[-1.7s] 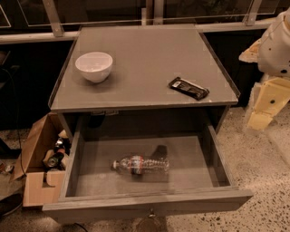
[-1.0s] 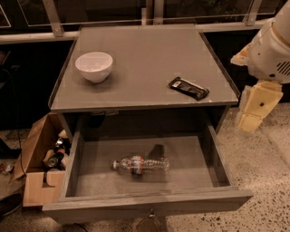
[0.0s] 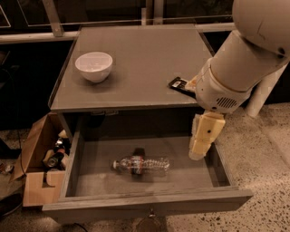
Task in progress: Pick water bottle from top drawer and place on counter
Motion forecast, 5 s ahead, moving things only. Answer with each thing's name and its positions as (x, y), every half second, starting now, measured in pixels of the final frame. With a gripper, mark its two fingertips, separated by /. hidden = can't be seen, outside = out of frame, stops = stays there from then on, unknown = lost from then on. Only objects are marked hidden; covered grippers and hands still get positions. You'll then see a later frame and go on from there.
robot gripper with yellow fingers: (195, 158)/(186, 87) (180, 169)/(173, 103) (171, 176)/(167, 112) (165, 179)/(163, 118) (155, 182)/(156, 124) (149, 186)/(152, 129) (146, 186)/(150, 132) (143, 184)/(148, 134) (142, 183)/(147, 135) (142, 182)/(148, 136) (145, 184)/(150, 139)

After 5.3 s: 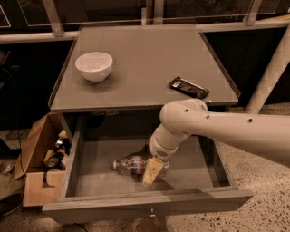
clear plastic water bottle: (141, 165) (142, 164) (142, 164) (144, 164) (150, 166) (153, 160) (151, 153) (153, 142) (154, 131) (155, 121) (154, 110)
robot gripper with yellow fingers: (146, 185)/(152, 141) (147, 180)/(151, 147) (147, 175)/(150, 152) (149, 172)/(152, 157) (154, 175)/(158, 159) (156, 169)/(160, 153) (155, 163)/(159, 146) (157, 152)/(160, 135) (158, 141)/(161, 124) (159, 130)/(162, 112) (158, 120)/(161, 101)

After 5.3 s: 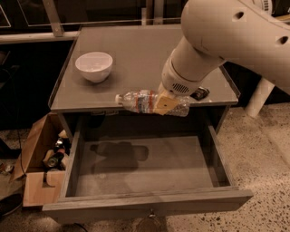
clear plastic water bottle: (153, 102) (151, 91) (152, 82) (152, 80) (147, 77) (146, 75) (148, 73) (149, 73) (150, 74) (151, 76) (151, 77)
robot gripper with yellow fingers: (158, 112)/(161, 94) (155, 100)/(158, 83) (155, 92)/(159, 75) (153, 89)/(157, 73) (145, 85)/(151, 69) (143, 83)/(150, 68) (143, 81)/(151, 67) (144, 80)/(153, 67) (145, 81)/(154, 68) (146, 83)/(155, 70) (146, 84)/(155, 71)

